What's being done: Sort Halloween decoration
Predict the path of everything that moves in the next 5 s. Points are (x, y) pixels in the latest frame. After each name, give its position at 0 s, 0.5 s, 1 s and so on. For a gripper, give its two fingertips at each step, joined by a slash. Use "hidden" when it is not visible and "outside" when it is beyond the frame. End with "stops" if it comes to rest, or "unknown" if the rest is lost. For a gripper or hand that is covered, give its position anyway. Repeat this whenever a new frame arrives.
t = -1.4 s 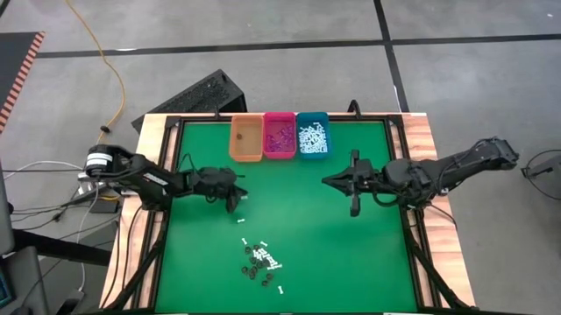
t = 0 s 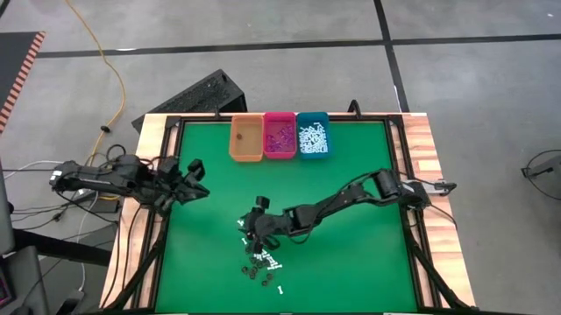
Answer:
robot's left gripper: (210, 193)/(209, 194) (195, 193)/(193, 194) (198, 195)/(197, 196) (198, 193)/(197, 195) (198, 192)/(197, 193) (199, 189)/(198, 190) (200, 188)/(199, 189) (202, 190)/(201, 191) stops
robot's right gripper: (239, 228)/(241, 217) (240, 225)/(244, 215) (245, 222)/(245, 221) (242, 213)/(242, 213) (282, 142)/(282, 142) (312, 135)/(315, 131) (253, 187)/(256, 179) (231, 220)/(233, 211) (236, 222)/(239, 215) (239, 219)/(239, 219) (243, 203)/(244, 202)

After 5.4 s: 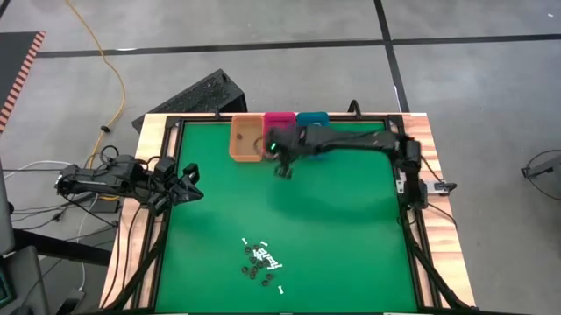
white toy bone: (278, 266) (278, 266) (278, 266) (278, 266) (278, 266) (277, 266) (276, 265) (278, 258) (280, 247) (283, 227) hidden
robot's right gripper: (279, 155)/(279, 154) (311, 129)/(312, 128) (310, 142)/(313, 137) (301, 204)/(303, 196) (283, 260)/(283, 251) (277, 272)/(276, 264) (277, 269)/(277, 261) (278, 263)/(278, 263) (279, 259)/(279, 259) (294, 188)/(294, 188) (311, 135)/(313, 132)

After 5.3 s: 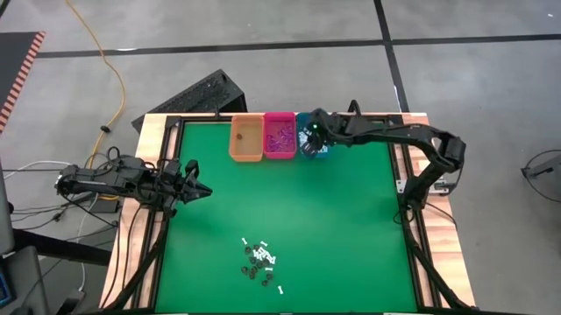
white toy bone: (264, 243) (264, 243) (264, 243) (264, 242) (264, 239) (273, 205) (280, 179) hidden hidden hidden hidden
robot's right gripper: (308, 139)/(314, 133) (273, 215)/(274, 206) (262, 243)/(263, 236) (263, 243)/(265, 236) (267, 238)/(267, 238) (267, 222)/(267, 222) (299, 149)/(299, 149) (311, 135)/(314, 132) (290, 167)/(295, 160) (251, 224)/(254, 216) (242, 237)/(245, 228)

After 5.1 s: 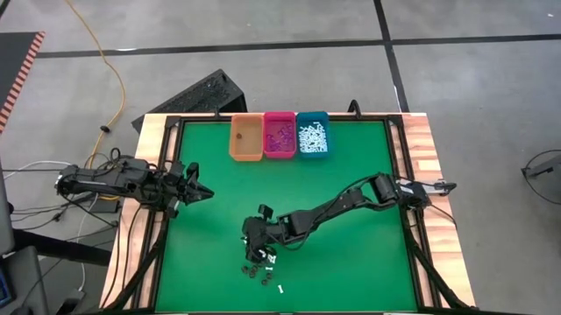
robot's right gripper: (242, 238)/(245, 230) (244, 242)/(247, 234) (250, 237)/(250, 236) (252, 221)/(252, 221) (287, 167)/(287, 167) (314, 145)/(316, 143) (294, 167)/(298, 160) (278, 250)/(278, 242) (274, 262)/(272, 254) (277, 263)/(274, 255) (282, 261)/(280, 254)

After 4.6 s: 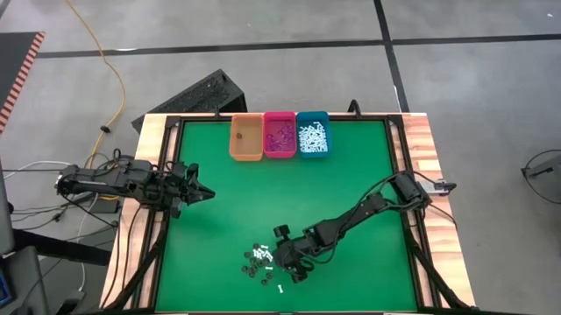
robot's right gripper: (277, 263)/(275, 256) (281, 262)/(280, 255) (277, 261)/(275, 254) (286, 262)/(284, 255) (314, 260)/(316, 253) (337, 258)/(342, 254) (355, 258)/(364, 253) (355, 262)/(365, 257) (357, 262)/(360, 260) (348, 254)/(349, 253) (325, 207)/(325, 206)

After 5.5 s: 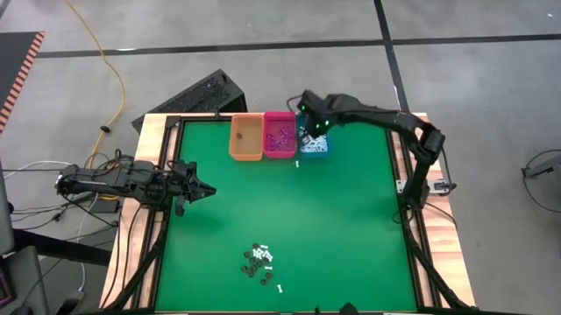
robot's right gripper: (309, 136)/(310, 136) (295, 165)/(296, 162) (286, 176)/(289, 169) (286, 177)/(290, 168) (287, 177)/(291, 169) (289, 183)/(292, 177) (286, 185)/(286, 185) (290, 155)/(291, 154) (307, 135)/(311, 131) (286, 181)/(289, 173) (263, 245)/(265, 235)

